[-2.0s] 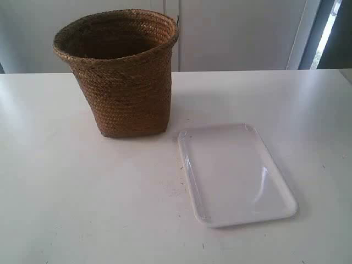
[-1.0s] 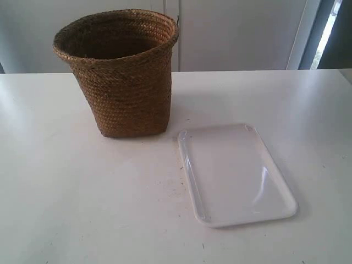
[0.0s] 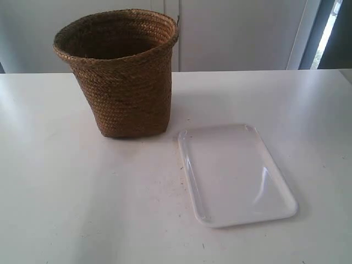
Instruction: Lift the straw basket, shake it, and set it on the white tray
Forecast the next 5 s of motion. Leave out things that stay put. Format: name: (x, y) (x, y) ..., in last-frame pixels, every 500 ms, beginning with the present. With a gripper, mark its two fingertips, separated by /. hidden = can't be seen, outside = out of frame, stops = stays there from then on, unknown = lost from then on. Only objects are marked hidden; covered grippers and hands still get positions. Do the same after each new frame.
woven straw basket: (122, 70) (122, 70) (122, 70) (122, 70) (123, 70) (123, 70) (127, 70) (128, 70) (126, 70) (126, 69) (129, 66)
robot's left gripper: outside outside outside outside outside outside outside outside outside outside (57, 18)/(67, 14)
robot's right gripper: outside outside outside (194, 0)/(219, 10) (182, 13)/(203, 27) (163, 35)/(182, 49) (157, 38)/(176, 51) (157, 39)/(175, 51) (156, 40)/(175, 52) (154, 43)/(172, 56) (163, 47)/(168, 51)

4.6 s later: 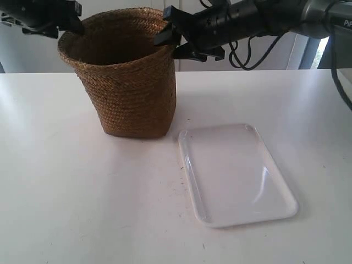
woven straw basket: (125, 69) (130, 65) (134, 60) (135, 69) (129, 99) (124, 95) (122, 98) (118, 74) (115, 91) (116, 109) (127, 109)
pile of red cylinders: hidden hidden hidden (149, 102) (149, 144) (144, 140) (137, 146) (143, 113) (137, 127) (137, 142) (151, 131)
robot's left gripper: outside (58, 17)/(67, 13) outside outside (42, 25)/(54, 23) (16, 15)/(28, 11) (6, 16)/(17, 10) (6, 25)/(16, 20) outside (9, 15)/(20, 13) (26, 27)/(37, 26)
robot's right gripper: (154, 42)/(173, 55) (164, 49)/(169, 52) (184, 43)/(189, 45) (189, 69)/(195, 69) (198, 108)/(206, 108) (208, 115)/(215, 115) (206, 125)/(213, 124) (204, 130)/(211, 128) (193, 121)/(200, 119) (197, 120)/(203, 118) (198, 131)/(204, 130)

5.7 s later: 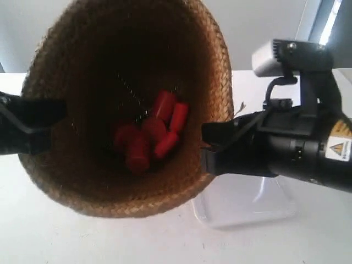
woven straw basket: (127, 105) (126, 79) (125, 98) (122, 95) (121, 85) (123, 98) (123, 98) (122, 83) (112, 88) (112, 87) (113, 92)
pile of red cylinders: (151, 131) (155, 107) (154, 126) (150, 119) (147, 106) (152, 120) (152, 116) (152, 103) (142, 117) (147, 120) (125, 132)
robot's left gripper: (21, 32)/(33, 30) (5, 8)/(17, 8) outside (25, 17)/(37, 17) (19, 14)/(30, 14) outside (27, 26)/(38, 25) (26, 7)/(37, 7) (29, 24)/(40, 24) outside (15, 16)/(26, 15)
robot's right gripper: (205, 127)/(211, 125) (212, 117)/(218, 116) (208, 90)/(214, 88) (192, 126)/(198, 124) (185, 126)/(191, 124) (197, 95)/(203, 93) (185, 138)/(190, 136) (190, 97)/(195, 96) (186, 113)/(192, 111) (186, 100)/(191, 97) (181, 108)/(186, 106)

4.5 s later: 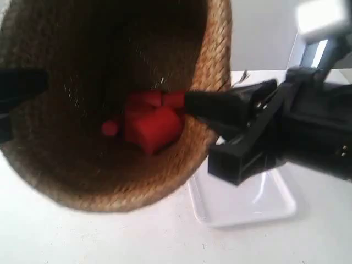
woven straw basket: (112, 87) (113, 92) (101, 90) (119, 87) (184, 75) (212, 82) (228, 95) (244, 107) (257, 94) (257, 101) (256, 107)
pile of red cylinders: (147, 120) (125, 132) (138, 121) (155, 116) (189, 130) hidden hidden hidden (245, 147) (245, 153) (245, 158)
robot's left gripper: outside (15, 16)/(26, 15) (4, 4)/(14, 4) outside outside outside (158, 42)/(168, 39) (176, 49)/(187, 45) (194, 51)/(205, 47) (197, 62)/(208, 58) (189, 64)/(219, 54)
robot's right gripper: (186, 100)/(191, 97) (181, 108)/(186, 106) (169, 118)/(175, 115) (189, 113)/(195, 111) (282, 100)/(289, 100) (329, 77)/(337, 76) (321, 104)/(328, 103) (312, 115)/(317, 113) (315, 94)/(320, 93) (318, 113)/(323, 111) (306, 112)/(330, 105)

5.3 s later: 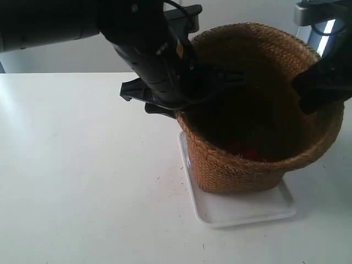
woven straw basket: (256, 107) (246, 107) (242, 107) stops
robot's left gripper: (190, 62)/(233, 45) (174, 38)/(228, 21) (153, 9)/outside outside outside outside outside outside outside outside outside
robot's right gripper: (303, 109)/(329, 101) (290, 95)/(332, 83) (303, 61)/(350, 48) outside outside stops

